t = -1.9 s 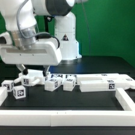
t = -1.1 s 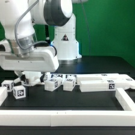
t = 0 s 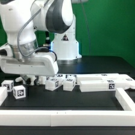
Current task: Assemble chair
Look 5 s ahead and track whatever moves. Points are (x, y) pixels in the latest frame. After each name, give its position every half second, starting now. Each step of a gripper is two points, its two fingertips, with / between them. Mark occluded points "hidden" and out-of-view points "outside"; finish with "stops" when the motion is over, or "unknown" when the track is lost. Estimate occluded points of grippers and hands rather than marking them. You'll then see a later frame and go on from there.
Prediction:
white chair seat: (34, 77) (31, 76) (42, 64) (65, 76) (67, 77) (87, 88) (82, 90) (83, 96) stops
gripper: (28, 84)/(37, 84) (31, 83)/(34, 83) (43, 70)/(46, 70) (72, 83)/(76, 83) (74, 83)/(77, 83) (98, 92)/(102, 92) (91, 95)/(96, 95) (88, 95)/(100, 95) (81, 88)/(106, 88) (78, 85)/(101, 87) (64, 96)/(89, 95)

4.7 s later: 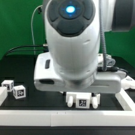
white chair seat: (83, 96) (83, 96) (83, 96) (82, 96) (82, 96) hidden hidden hidden (99, 79) (111, 89) (111, 94)
gripper: (67, 94)/(91, 94) (64, 96)/(89, 95) (60, 99)/(83, 100) (57, 99)/(79, 102) (56, 98)/(78, 102) (58, 100)/(75, 103) (64, 101)/(68, 102) (70, 91)/(74, 92) (80, 73)/(85, 73) (92, 73)/(97, 73) (93, 77)/(98, 76)

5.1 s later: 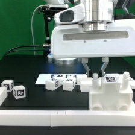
white chair seat: (111, 94) (112, 97) (112, 98) (112, 98) (112, 98) (112, 98) (112, 98) (111, 98) (108, 98) (107, 86) (104, 71)
gripper: (94, 77)/(99, 77) (98, 80)/(102, 79) (87, 77)/(113, 77) (86, 80)/(117, 81) (85, 83)/(113, 84) (86, 95)/(114, 95) (83, 97)/(110, 98) (85, 98)/(106, 99) (89, 98)/(102, 99) (89, 84)/(102, 84) (85, 66)/(98, 66)

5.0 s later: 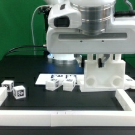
white chair seat: (104, 71) (108, 82) (110, 88) (106, 95) (106, 101) (108, 104) stops
gripper: (85, 66)/(98, 66) (88, 73)/(101, 73) (92, 78)/(105, 77) (86, 85)/(99, 85) (87, 92)/(99, 93) (89, 101)/(101, 101) (87, 100)/(102, 101) (79, 79)/(103, 79) (67, 82)/(90, 82) (62, 80)/(84, 80) (56, 80)/(76, 81)

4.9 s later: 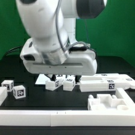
white chair leg: (70, 84) (70, 84) (70, 84) (70, 84) (70, 84) (70, 84) (70, 84) (70, 84) (68, 83) (72, 78) (83, 75)
gripper: (56, 80)/(76, 81) (56, 80)/(76, 82) (57, 79)/(75, 82) (59, 81)/(77, 84) (60, 81)/(78, 84) (60, 81)/(78, 84) (57, 83)/(74, 86) (58, 83)/(74, 86) (61, 84)/(69, 85) (68, 70)/(77, 70) (78, 64)/(88, 64)

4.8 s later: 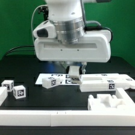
white chair leg: (75, 75) (94, 74) (113, 74) (120, 76) (126, 79) (127, 88) (126, 93) (125, 96) (124, 96) stops
gripper: (69, 73)/(79, 73) (92, 55)/(103, 55) (104, 61)/(116, 60) (109, 65)/(121, 64) (124, 71)/outside (124, 79)/outside (122, 82)/(133, 82) (121, 87)/(132, 87) (119, 87)/(131, 87) (112, 89)/outside (112, 88)/outside

